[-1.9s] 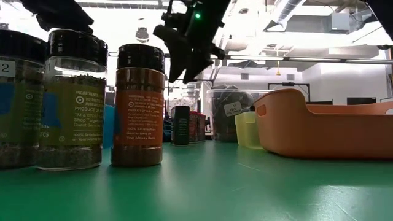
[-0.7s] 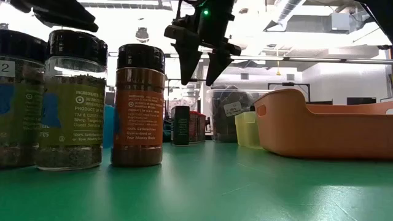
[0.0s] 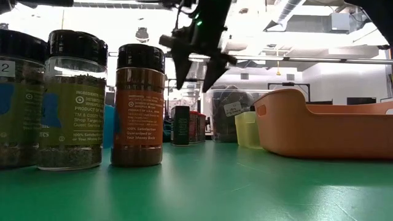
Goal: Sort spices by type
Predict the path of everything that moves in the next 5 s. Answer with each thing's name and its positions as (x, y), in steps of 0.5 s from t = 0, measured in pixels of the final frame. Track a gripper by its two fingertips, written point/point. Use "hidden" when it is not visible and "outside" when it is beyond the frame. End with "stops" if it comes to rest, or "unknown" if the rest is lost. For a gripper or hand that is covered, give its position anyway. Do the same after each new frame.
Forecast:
robot's left gripper: (71, 3)/outside (67, 0)/outside (72, 2)/outside outside outside outside outside outside outside outside outside
robot's right gripper: (176, 91)/(201, 94) (163, 99)/(190, 102) (162, 130)/(188, 130) (161, 132)/(184, 133) (174, 141)/(193, 141) (186, 144)/(203, 142) (184, 143)/(201, 141) (187, 144)/(203, 142) (189, 140)/(198, 139) (188, 121)/(190, 121) (197, 110)/(198, 110)

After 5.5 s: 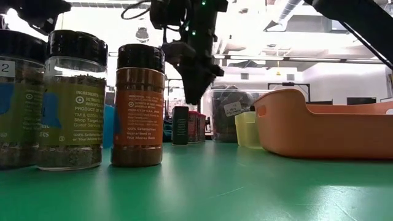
robot's left gripper: (68, 6)/outside outside outside outside (69, 11)/outside (73, 14)/outside (73, 14)/outside (73, 12)/outside (74, 2)/outside (73, 9)/outside (71, 14)/outside
robot's right gripper: (187, 105)/(193, 106) (154, 84)/(172, 95) (178, 92)/(196, 99) (184, 94)/(204, 97) (176, 92)/(197, 97) (170, 87)/(192, 94) (165, 100)/(188, 104) (171, 103)/(193, 106) (167, 94)/(190, 99) (167, 88)/(190, 93) (169, 106)/(191, 108)

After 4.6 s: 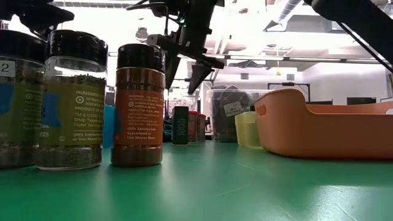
dark green spice tin: (180, 126) (182, 126) (184, 126) (191, 114) (219, 67) (259, 65) (311, 83) (303, 97) (305, 86) (301, 107) hidden
robot's left gripper: (72, 14)/outside (71, 14)/outside (71, 14)/outside (68, 10)/outside outside (59, 15)/outside stops
robot's right gripper: (167, 89)/(190, 95) (170, 112)/(192, 113) (176, 132)/(194, 130) (184, 124)/(193, 123) (209, 61)/(217, 62) (261, 67)/(269, 67) (306, 92)/(315, 88) (292, 98)/(301, 95) (300, 93)/(309, 90) (295, 109)/(305, 107) (294, 110)/(307, 107)

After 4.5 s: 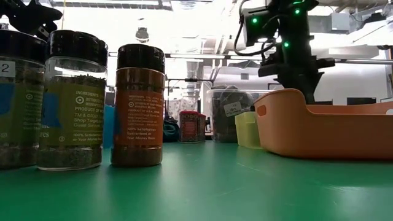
robot's left gripper: (58, 14)/outside (58, 14)/outside (58, 15)/outside (61, 15)/outside (73, 22)/(58, 5) (78, 31)/(65, 17) outside outside outside (79, 19)/(67, 1) (90, 31)/(87, 21)
robot's right gripper: (295, 109)/(305, 107) (294, 110)/(307, 107) (297, 93)/(310, 91) (211, 64)/(225, 72) (165, 77)/(181, 82) (161, 72)/(178, 80) (166, 67)/(183, 72) (174, 66)/(191, 70) (169, 74)/(185, 78) (171, 89)/(187, 90) (178, 63)/(191, 64)

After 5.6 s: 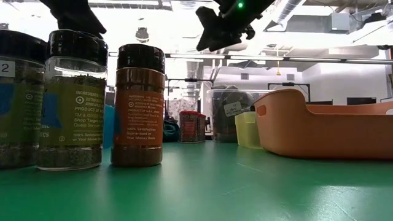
robot's left gripper: (104, 38)/(107, 33) (71, 42)/(54, 24) outside outside outside outside outside outside outside outside (36, 49)/(22, 47)
robot's right gripper: (196, 49)/(209, 49) (204, 55)/(216, 54) (211, 55)/(223, 53) (211, 53)/(223, 52) (210, 53)/(223, 52) (210, 53)/(222, 52) (210, 56)/(223, 55) (210, 56)/(222, 56) (209, 55)/(221, 55) (209, 55)/(221, 55) (206, 52)/(218, 53)

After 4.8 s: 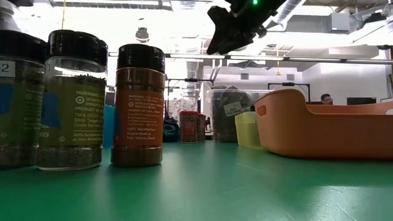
robot's left gripper: (2, 41)/outside (66, 62)/(59, 63) (63, 98)/(56, 100) (64, 104)/(52, 107) (84, 71)/(74, 70) (23, 33)/outside outside outside outside outside outside

